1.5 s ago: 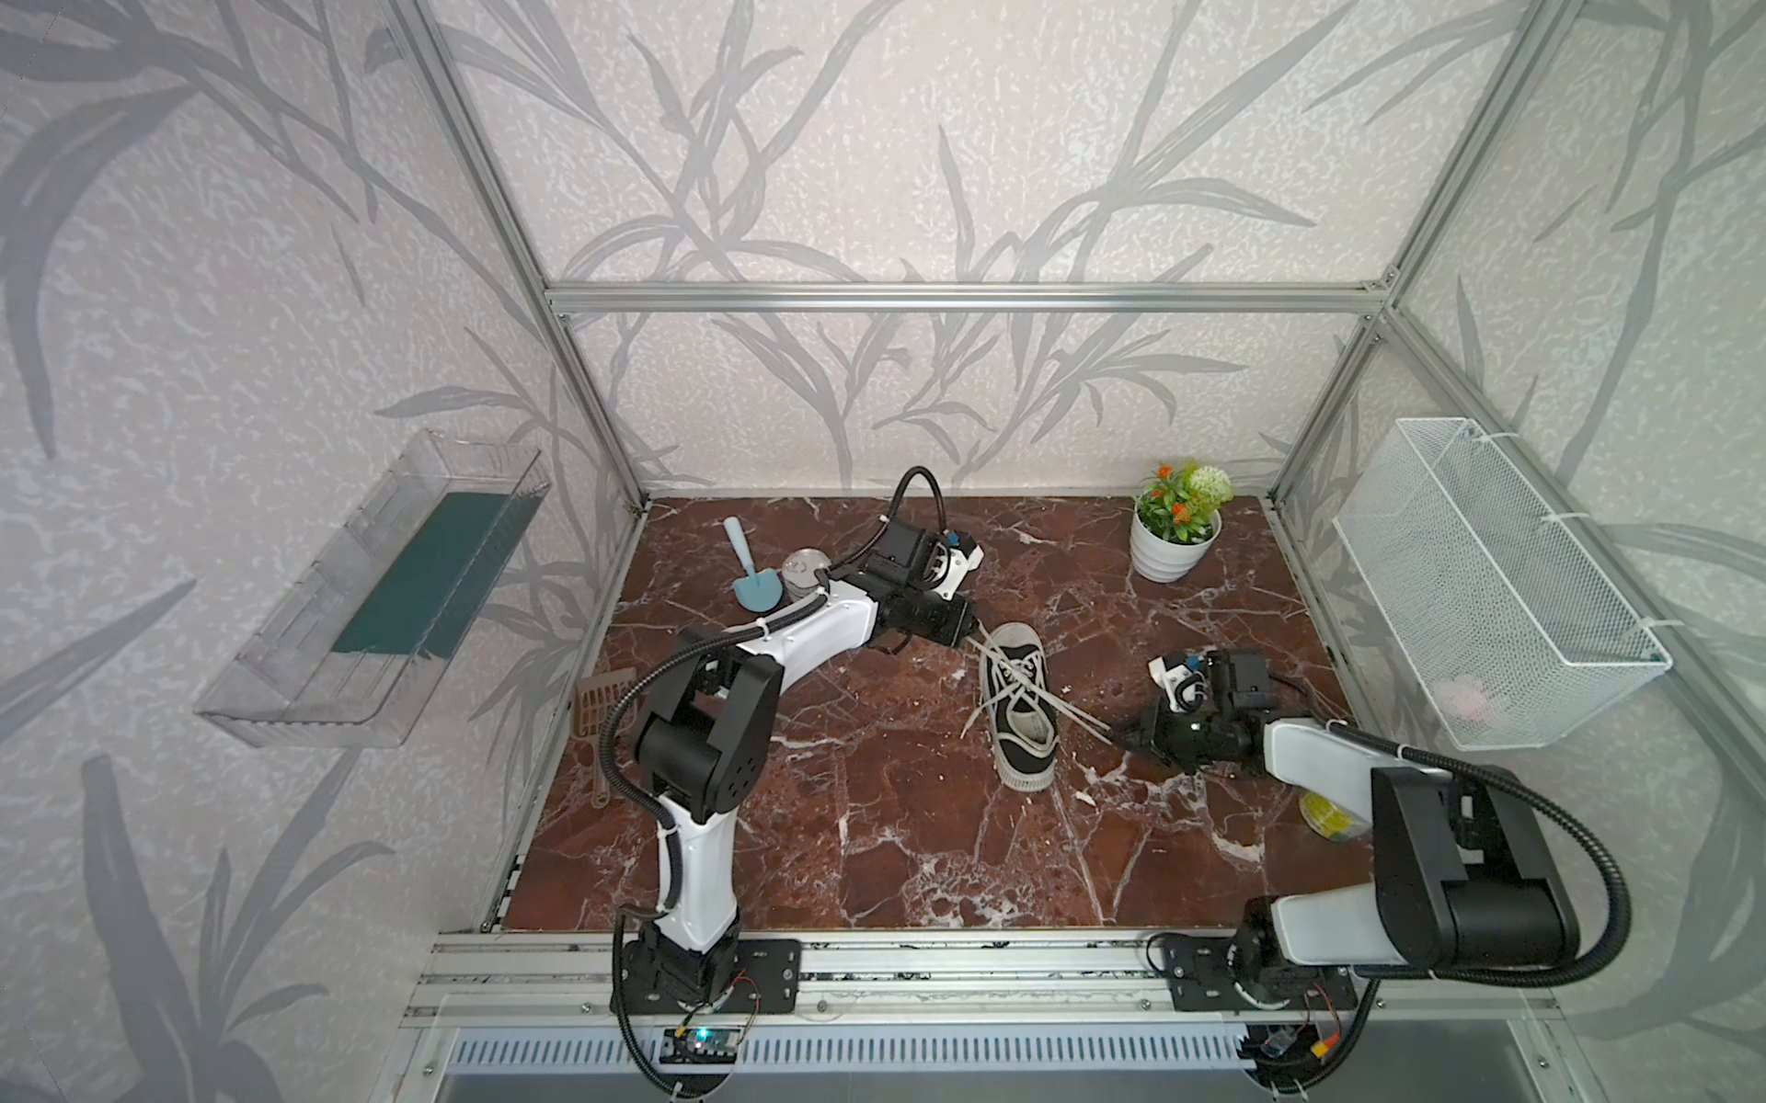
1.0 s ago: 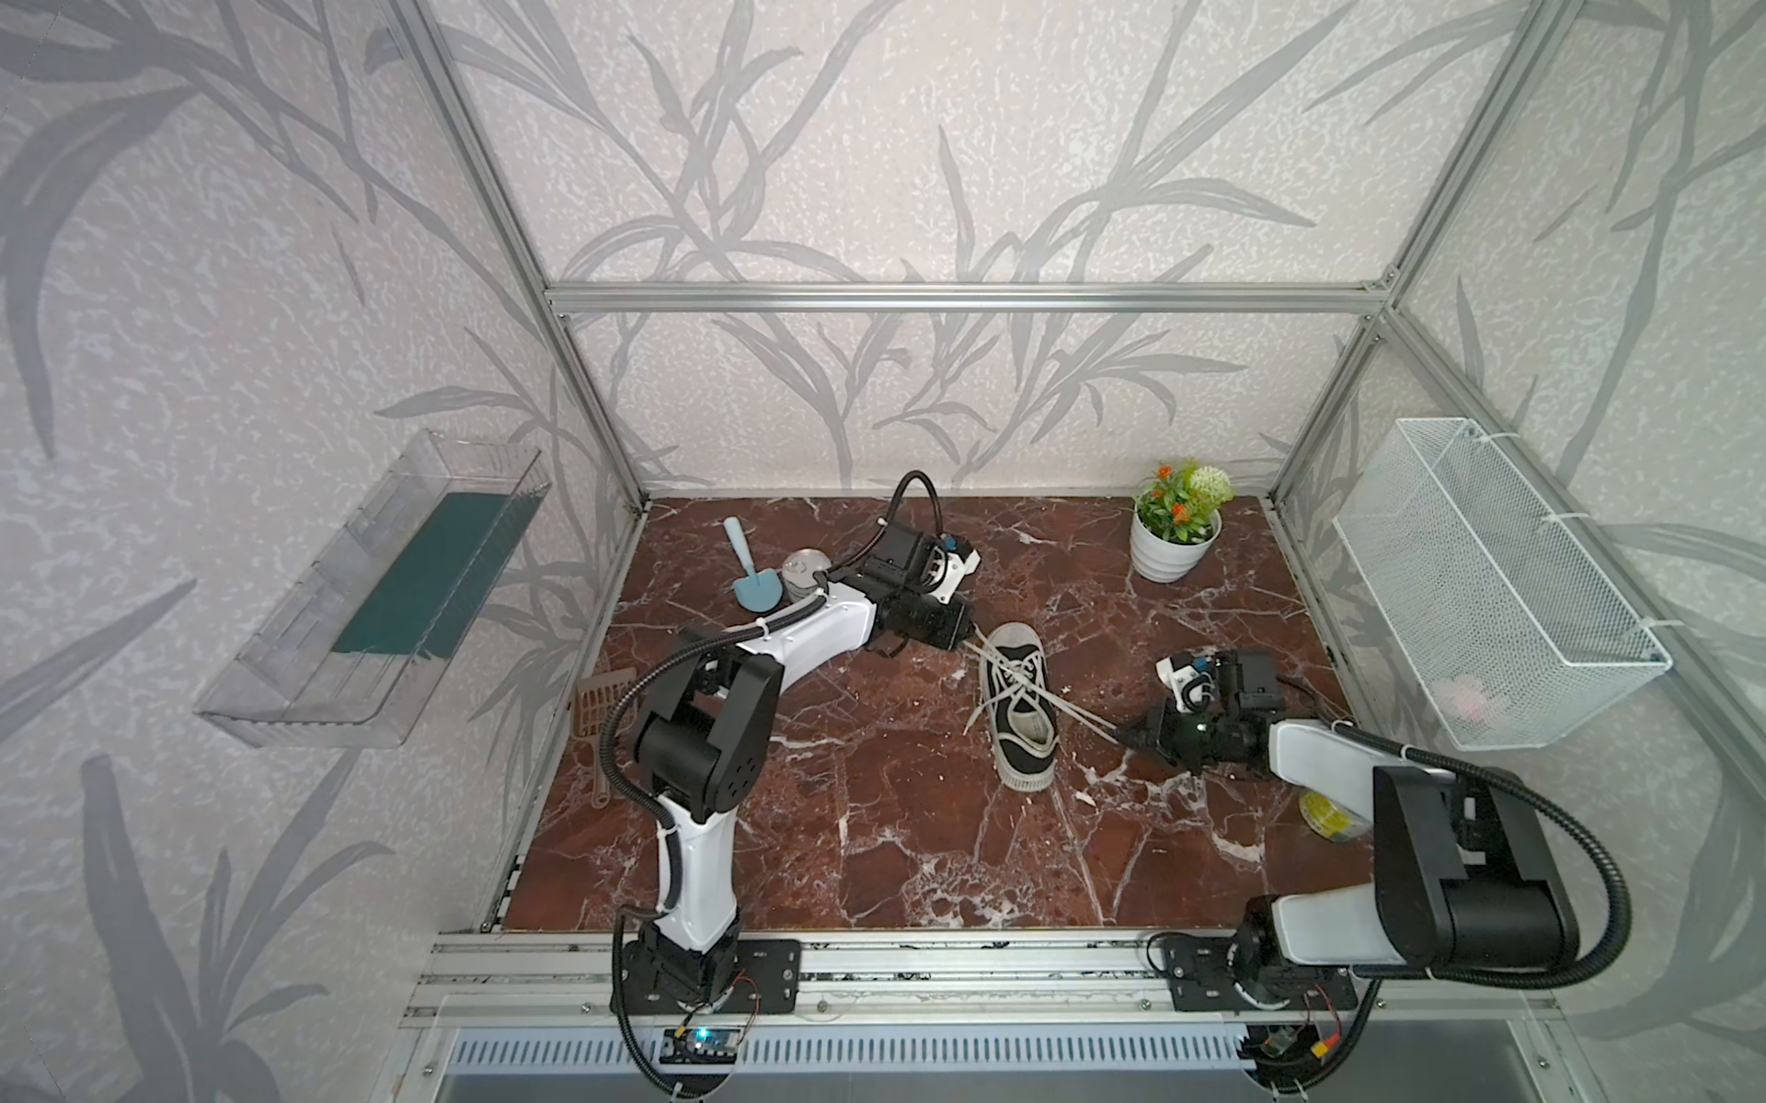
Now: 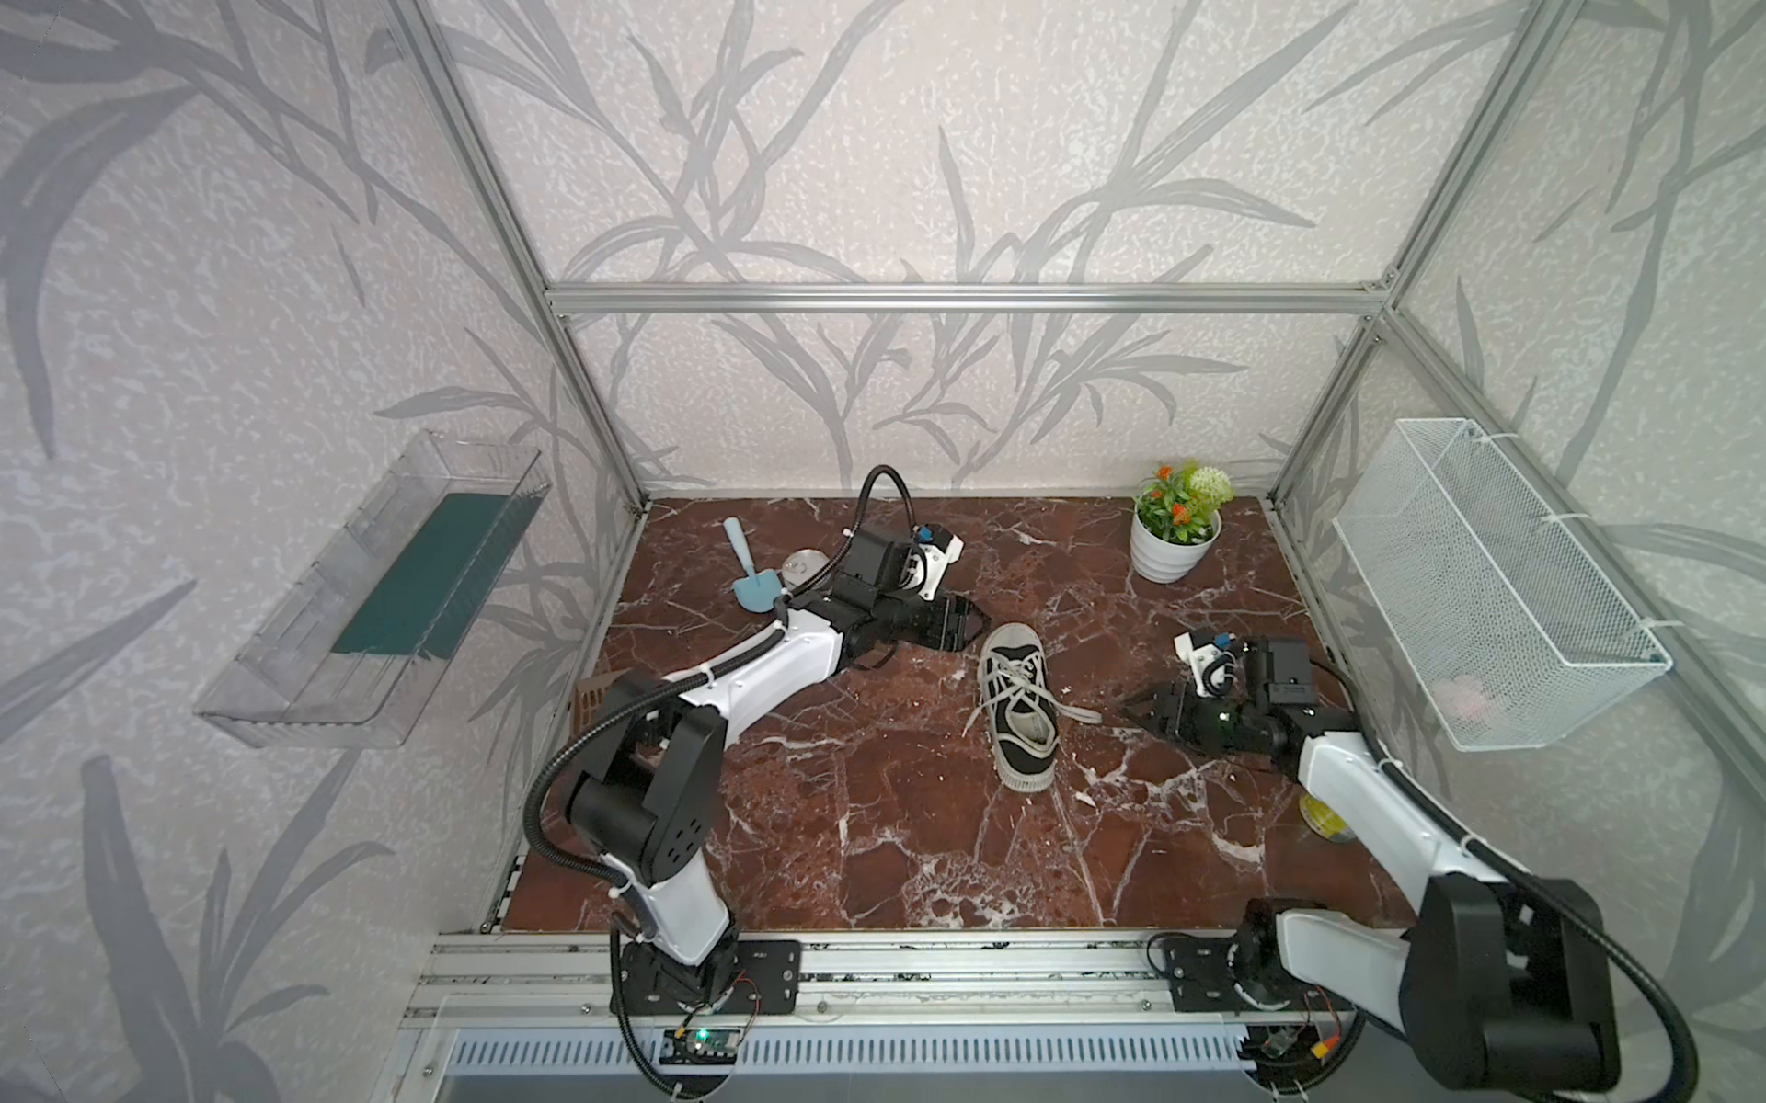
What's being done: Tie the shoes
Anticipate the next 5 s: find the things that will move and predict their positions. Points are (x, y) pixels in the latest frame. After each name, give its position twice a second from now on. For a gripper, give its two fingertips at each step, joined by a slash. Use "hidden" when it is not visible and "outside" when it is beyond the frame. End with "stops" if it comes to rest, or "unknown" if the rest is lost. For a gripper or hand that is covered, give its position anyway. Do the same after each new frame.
left gripper: (980, 642)/(991, 620) (988, 660)/(998, 639) (997, 678)/(1006, 658) (1001, 679)/(1007, 664) (1003, 677)/(1007, 666) (1005, 676)/(1008, 666) (1007, 679)/(1026, 651) (1004, 681)/(1018, 657) (1004, 684)/(1015, 662) (1002, 689)/(1007, 678) (999, 687)/(1004, 678)
right gripper: (1118, 720)/(1123, 700) (1089, 712)/(1089, 693) (1060, 705)/(1055, 685) (1046, 699)/(1041, 683) (1036, 694)/(1031, 682) stops

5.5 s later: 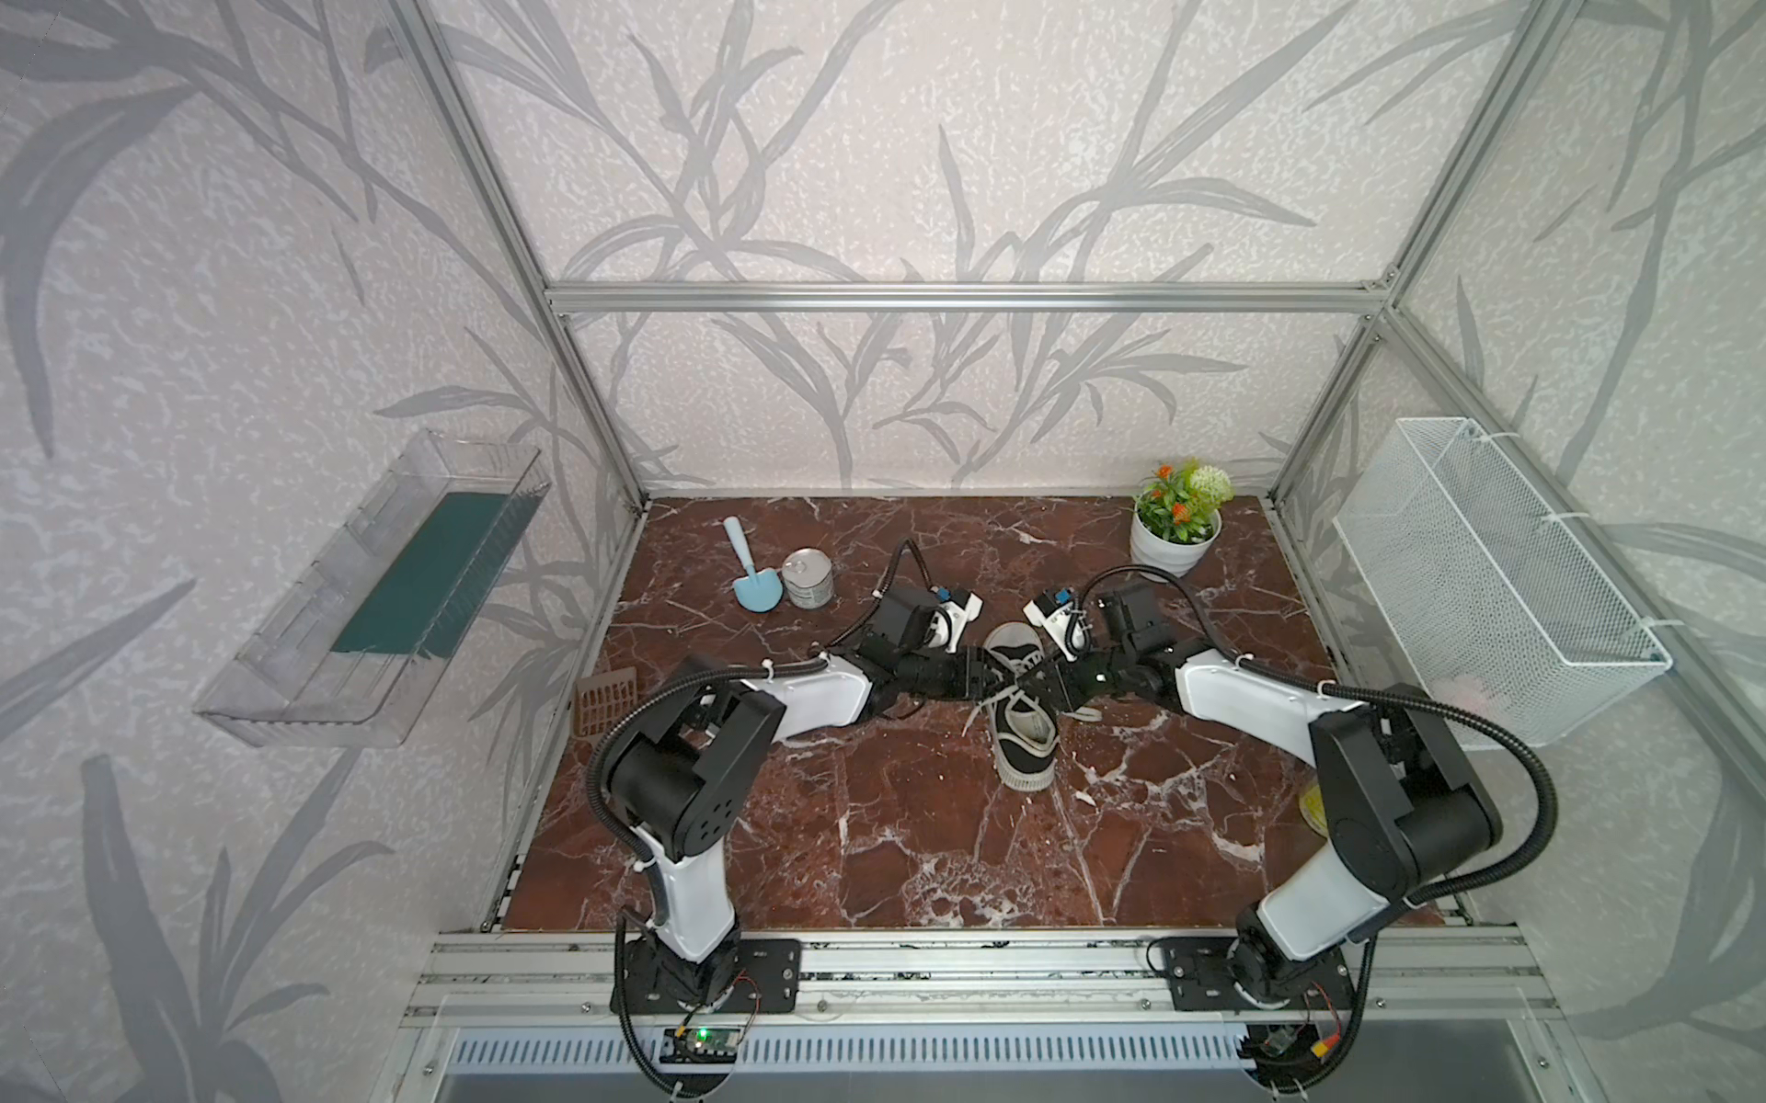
left gripper: (999, 684)/(1004, 676) (1004, 681)/(1009, 673) (1001, 681)/(1007, 673) (999, 681)/(1004, 673) (987, 679)/(991, 673) (963, 685)/(965, 679) (944, 690)/(948, 683) (944, 692)/(953, 678) (947, 696)/(957, 681) (960, 712)/(969, 697) (972, 726)/(981, 709)
right gripper: (1029, 692)/(1027, 681) (1029, 692)/(1027, 681) (1029, 692)/(1027, 681) (1029, 692)/(1027, 681) (1027, 692)/(1024, 681) (1027, 692)/(1024, 681) (1027, 693)/(1023, 681) (1030, 695)/(1022, 676) (1039, 685)/(1031, 663) (1021, 679)/(1013, 657) (1005, 679)/(997, 658)

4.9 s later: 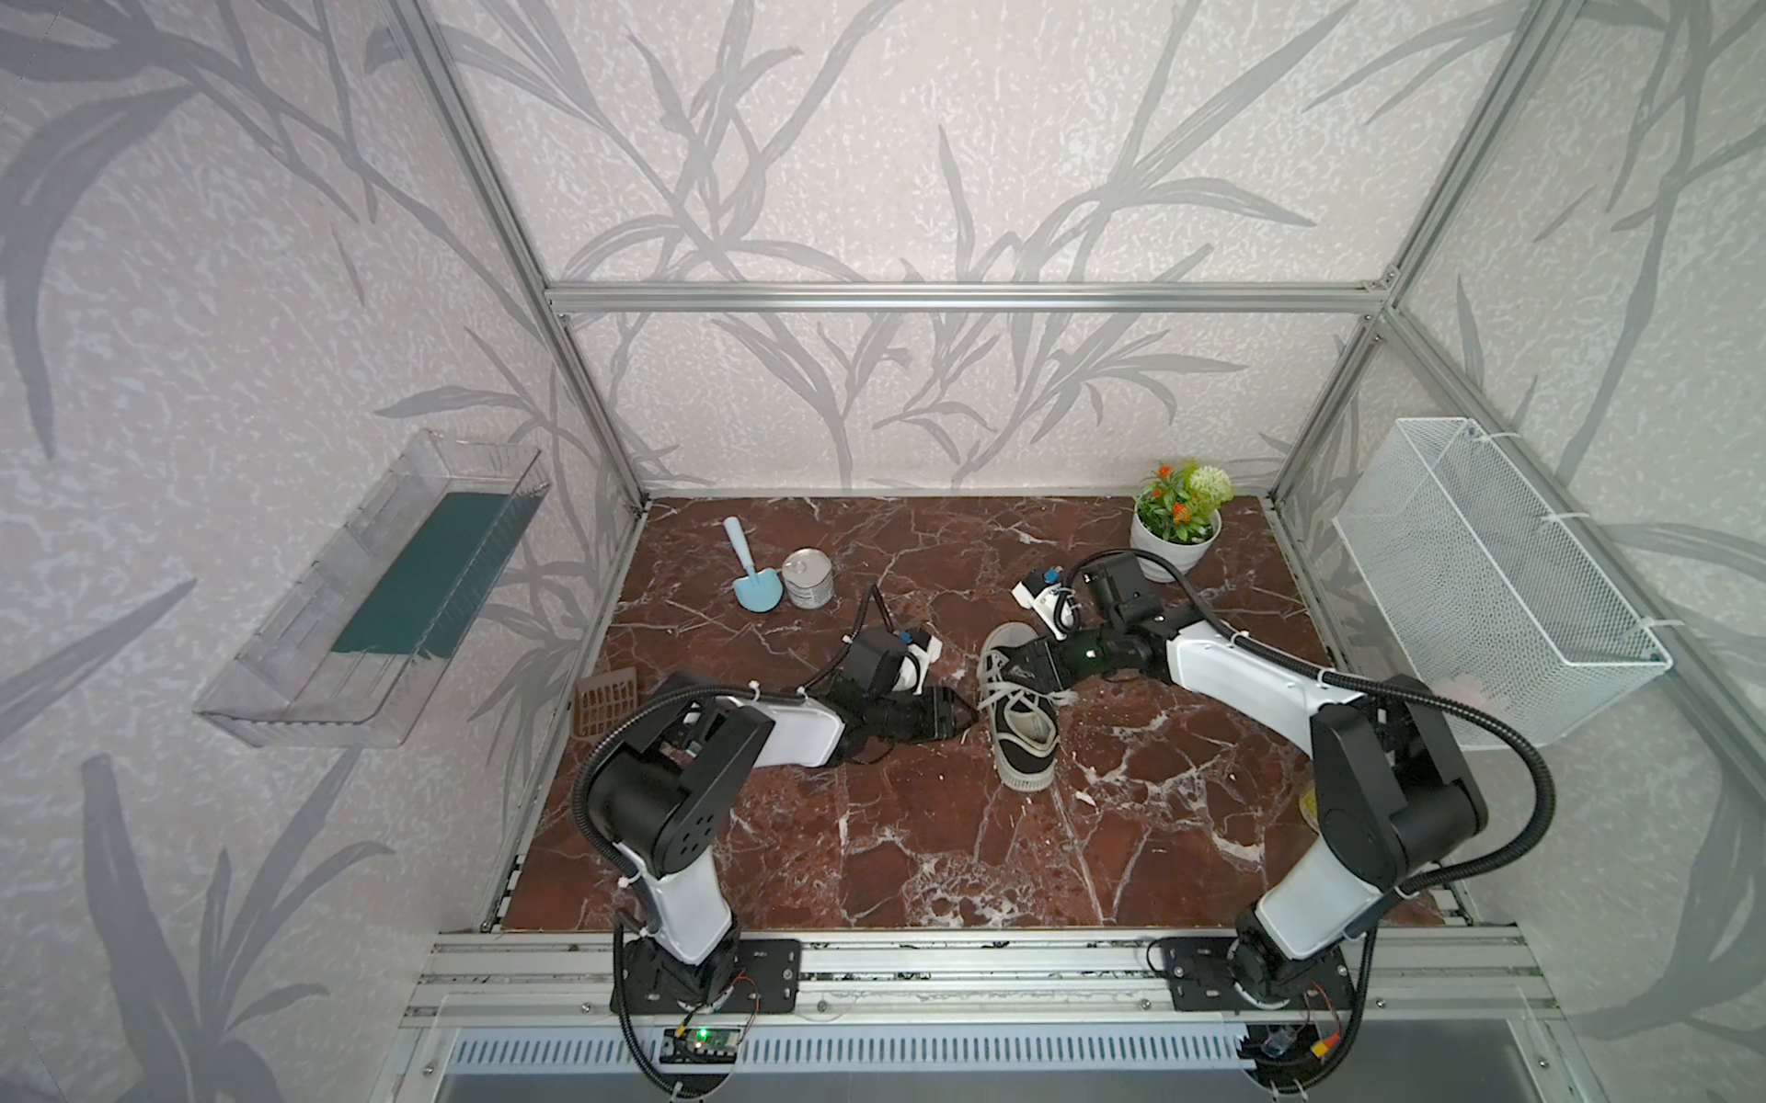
black sneaker with white laces: (1018, 706) (1018, 706) (1018, 706) (1018, 706) (1018, 706) (1018, 706) (1018, 720) (1015, 731) stops
left gripper: (971, 725)/(980, 709) (977, 728)/(985, 711) (977, 722)/(980, 714) (974, 720)/(977, 714) (976, 711)/(979, 705) (977, 706)/(980, 700) (985, 692)/(988, 684) (993, 684)/(996, 676) stops
right gripper: (1007, 678)/(999, 656) (999, 681)/(991, 665) (993, 684)/(985, 670) (996, 689)/(988, 678) (1001, 692)/(995, 681) (1007, 695)/(1002, 684) (1013, 703)/(1007, 692) (1010, 711)/(1004, 700) (1001, 727)/(996, 716) (996, 742)/(988, 731) (1005, 720)/(996, 705)

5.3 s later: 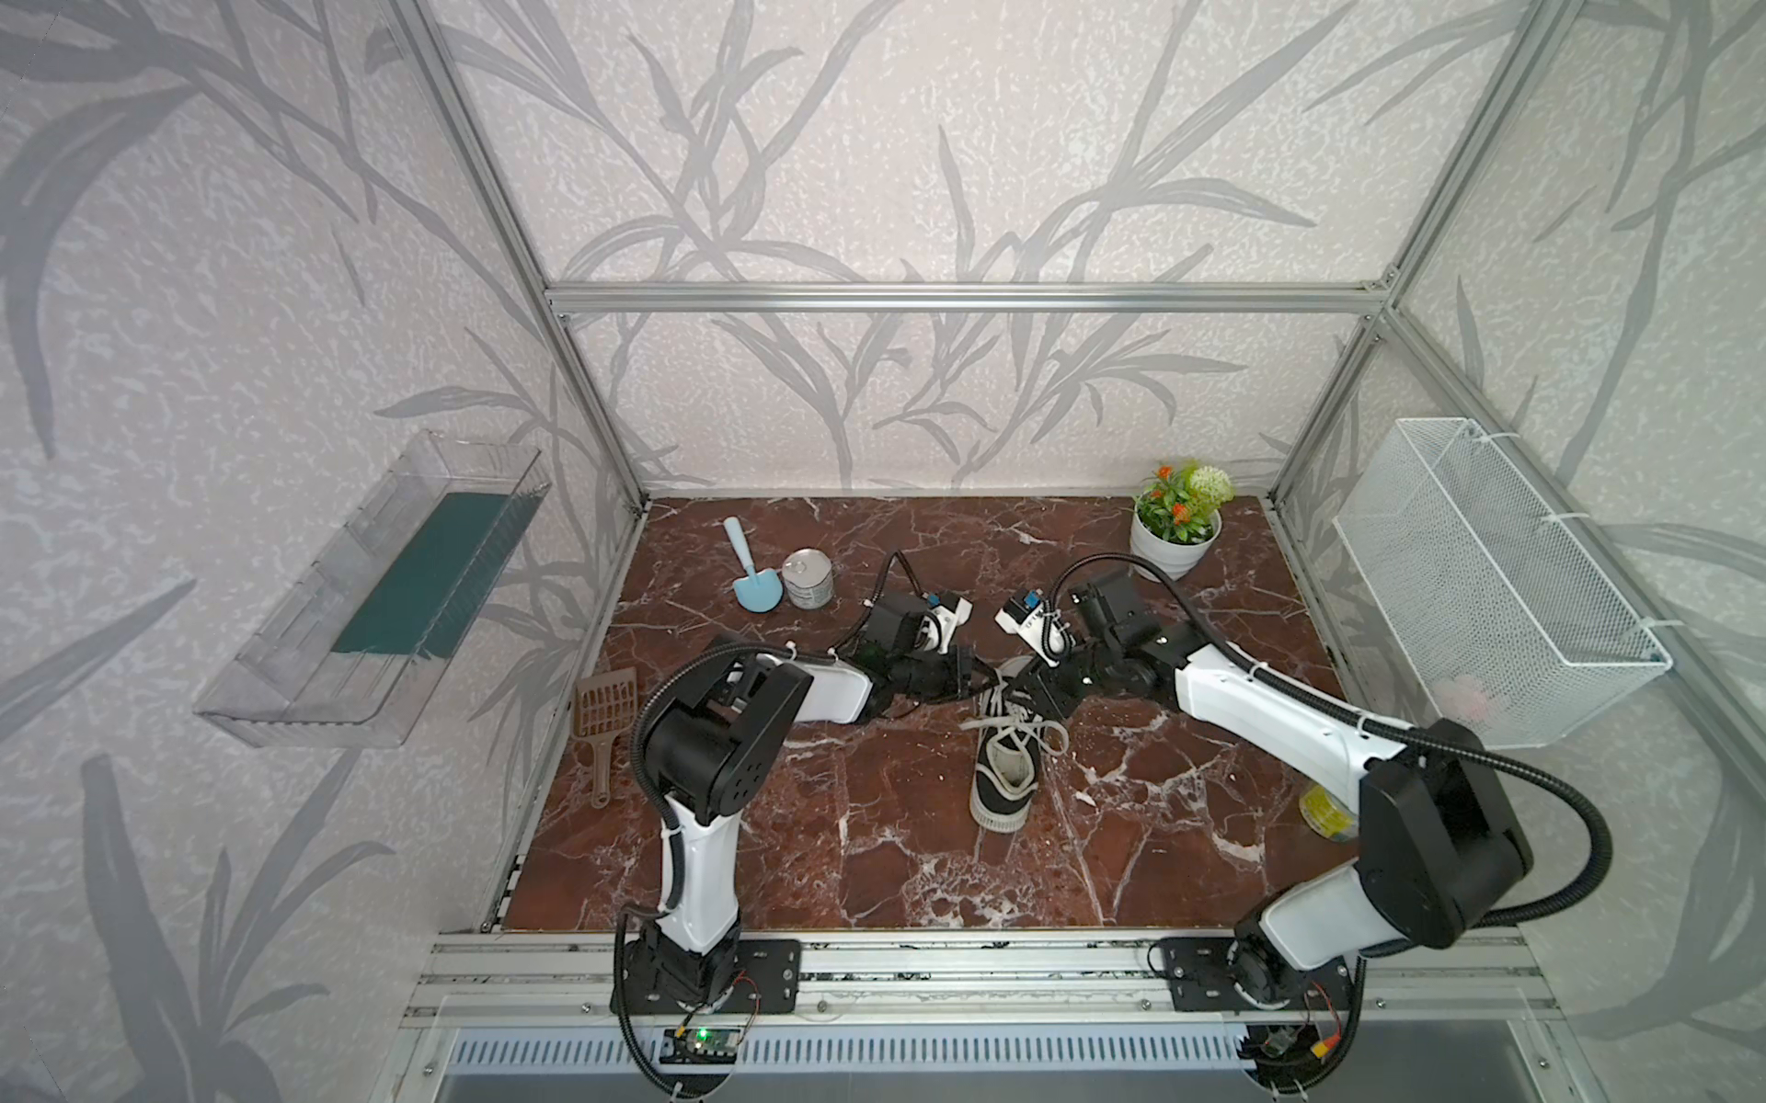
left gripper: (996, 681)/(999, 673) (989, 681)/(993, 670) (981, 681)/(988, 667) (974, 681)/(982, 665) (956, 726)/(969, 711) (955, 736)/(969, 722) (956, 724)/(966, 713) (955, 714)/(963, 706) stops
right gripper: (1018, 703)/(1007, 687) (1018, 703)/(1008, 688) (1018, 703)/(1009, 688) (1018, 703)/(1010, 689) (1018, 700)/(1010, 687) (1018, 700)/(1010, 687) (1032, 709)/(1025, 695) (1050, 716)/(1045, 703) (1066, 718)/(1063, 706) stops

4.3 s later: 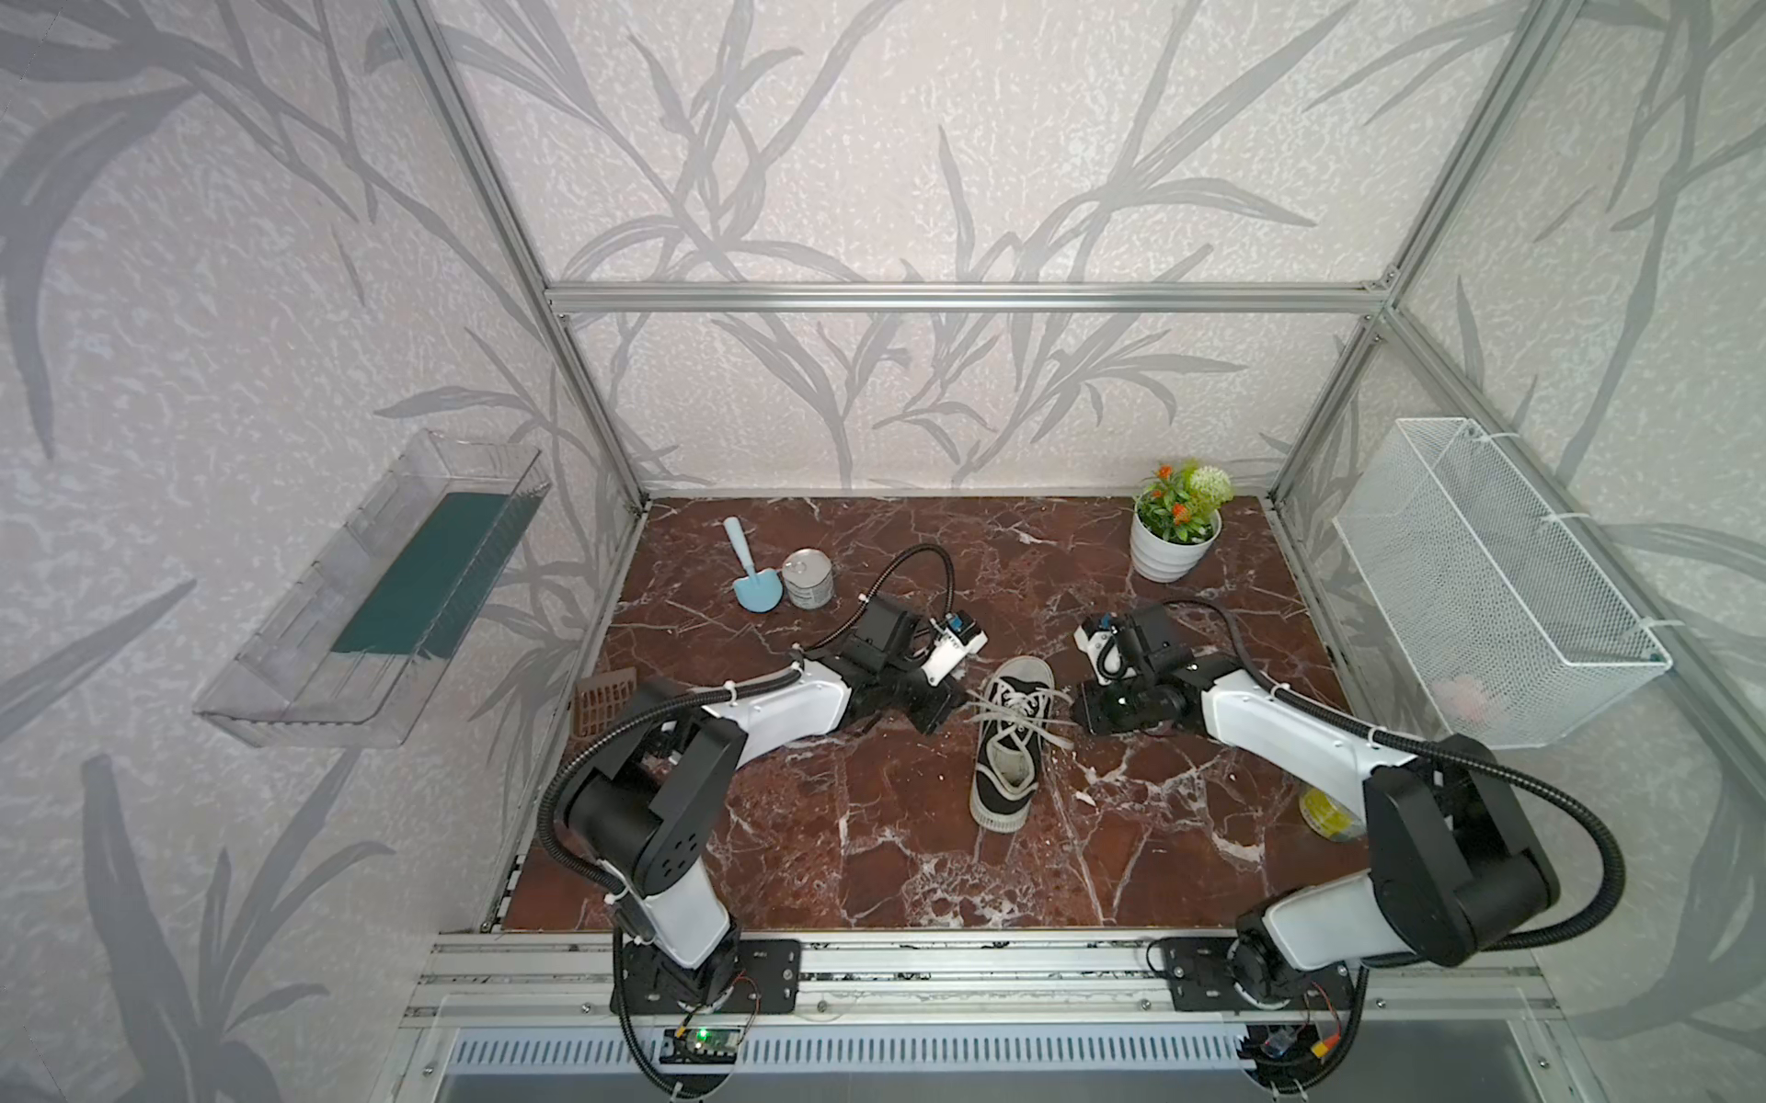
right gripper: (1076, 720)/(1073, 709) (1074, 714)/(1071, 704) (1071, 708)/(1069, 699) (1087, 708)/(1083, 695) (1083, 726)/(1076, 709) (1050, 737)/(1039, 721) (1033, 733)/(1022, 718) (1027, 733)/(1017, 720) (1029, 737)/(1020, 726) stops

